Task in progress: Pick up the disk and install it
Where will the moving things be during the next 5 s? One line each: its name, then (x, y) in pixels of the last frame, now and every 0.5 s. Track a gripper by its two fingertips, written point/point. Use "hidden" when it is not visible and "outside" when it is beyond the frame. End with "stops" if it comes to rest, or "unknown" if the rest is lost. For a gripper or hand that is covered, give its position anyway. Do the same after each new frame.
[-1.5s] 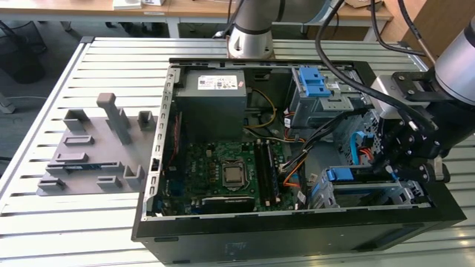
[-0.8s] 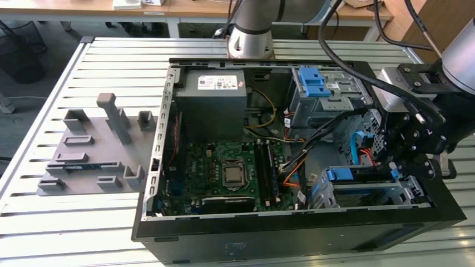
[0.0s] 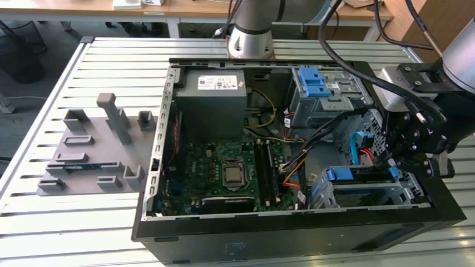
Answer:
gripper: (384, 164)/(384, 165) (384, 164)/(384, 165) (384, 164)/(384, 165) (383, 164)/(383, 165) (383, 159)/(383, 159) (381, 159)/(381, 160) (379, 159)/(379, 160) (376, 159)/(377, 160) stops

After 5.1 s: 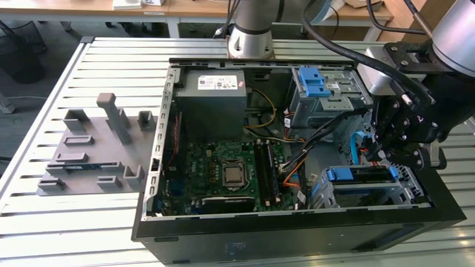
gripper: (374, 157)/(374, 158) (372, 157)/(372, 158) (370, 157)/(370, 158) (370, 157)/(370, 158) (371, 156)/(371, 156) (371, 155)/(372, 156) (372, 154)/(372, 155) (372, 154)/(372, 154) (370, 150)/(370, 151) (372, 147)/(372, 147) (371, 145)/(372, 146)

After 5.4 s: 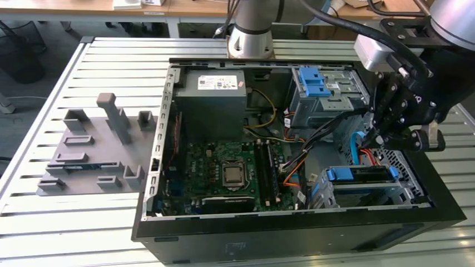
gripper: (371, 144)/(371, 145) (372, 140)/(372, 141) (372, 140)/(372, 140) (371, 138)/(371, 138) (370, 134)/(370, 135) (370, 134)/(370, 134) (370, 134)/(370, 134) (370, 134)/(370, 134) (367, 129)/(372, 139) stops

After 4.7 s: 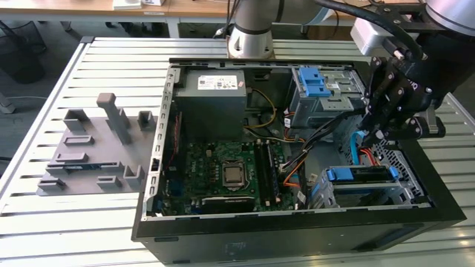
gripper: (367, 128)/(372, 140) (365, 130)/(371, 142) (364, 132)/(370, 144) (364, 132)/(369, 144) (364, 134)/(368, 144) (365, 139)/(366, 142) (364, 140)/(366, 144) (365, 142)/(366, 146) (364, 147)/(365, 151) (363, 150)/(365, 153) (365, 158)/(366, 161)

